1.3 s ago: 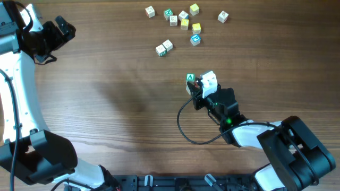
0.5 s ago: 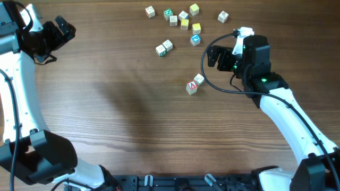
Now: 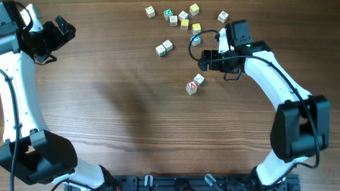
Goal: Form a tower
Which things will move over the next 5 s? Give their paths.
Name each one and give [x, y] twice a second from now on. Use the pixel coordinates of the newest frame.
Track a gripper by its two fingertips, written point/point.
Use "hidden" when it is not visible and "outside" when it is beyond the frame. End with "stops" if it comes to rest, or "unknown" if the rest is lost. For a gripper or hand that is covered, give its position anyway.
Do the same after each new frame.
red letter I block: [199, 80] [201, 79] [203, 79] [206, 79] hidden hidden hidden [215, 76] [199, 79] [191, 70] [202, 65]
robot's left gripper: [54, 46]/[75, 30] [54, 46]/[75, 30] [70, 44]/[92, 30] [108, 52]/[130, 46] stops
robot's right gripper: [199, 64]/[220, 67] [195, 71]/[211, 83] [200, 78]/[206, 82] [202, 73]/[213, 79] [202, 74]/[219, 61] [204, 79]/[212, 70] [196, 57]/[201, 53] [212, 78]/[218, 74] [192, 82]/[196, 78] [191, 74]/[195, 68] [211, 85]/[215, 81]

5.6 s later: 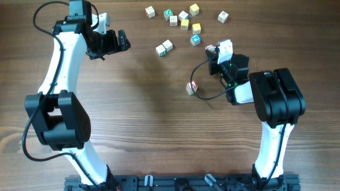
red letter I block: [210, 50] [211, 55] [211, 55] hidden [211, 55] hidden hidden hidden hidden hidden [192, 83]
robot's right gripper: [208, 50]/[213, 49] [204, 49]/[223, 45] [221, 36]/[238, 40] [203, 41]/[222, 49] [204, 48]/[222, 52] [210, 53]/[216, 54] [195, 74]/[202, 72] [190, 84]/[197, 81] [187, 82]/[193, 79] [186, 82]/[194, 78] [180, 79]/[202, 68]

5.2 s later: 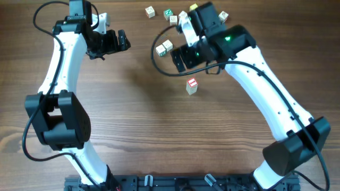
yellow block: hidden [197, 29] hidden hidden hidden hidden [210, 74] stops
blue letter P block: hidden [195, 40] [197, 41] [198, 42] [199, 42] [199, 42] [199, 42] [206, 45] [215, 48] [226, 77] [215, 93]
robot's left gripper: [108, 52]/[130, 46] [112, 30]/[133, 26] [103, 42]/[126, 37] stops
robot's right gripper: [174, 60]/[199, 48] [198, 36]/[223, 35] [184, 28]/[205, 30] [190, 30]/[210, 25] [195, 28]/[200, 27] [189, 34]/[195, 35] [206, 71]/[214, 71] [185, 36]/[206, 41] [197, 42]/[202, 44] [230, 69]/[239, 69] [212, 92]/[220, 94]

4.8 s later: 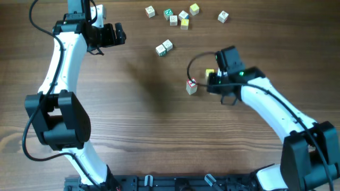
blue letter P block: [214, 89] [215, 99] stops
robot's right gripper: [211, 85]/[217, 86] [207, 93]/[232, 97] [184, 63]/[209, 55] [174, 82]/[195, 71] [177, 89]/[197, 79] [180, 91]/[197, 83] [179, 90]/[197, 82] [178, 91]/[197, 83] [183, 91]/[194, 86] [184, 91]/[194, 88] [185, 93]/[195, 89]

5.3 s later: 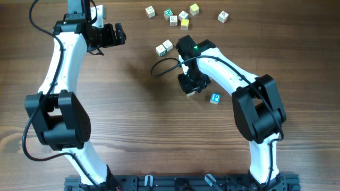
robot's right gripper: [187, 92]/[194, 90] [187, 92]/[193, 90] [187, 90]/[194, 90] [188, 89]/[195, 90] [183, 88]/[200, 90] [182, 83]/[208, 82] [184, 85]/[205, 71] [187, 84]/[199, 59] [185, 97]/[191, 77] stops

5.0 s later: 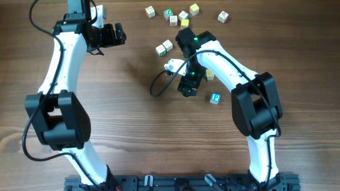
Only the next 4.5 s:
robot's left gripper: [103, 43]/[126, 37] [103, 42]/[125, 37] [172, 54]/[188, 73] [172, 81]/[187, 59] [186, 93]/[190, 69] [189, 97]/[193, 75] [191, 96]/[195, 78] [192, 93]/[194, 82] stops
robot's right gripper: [186, 95]/[192, 77] [168, 61]/[184, 43] [261, 33]/[291, 36] [260, 36]/[290, 39] stops

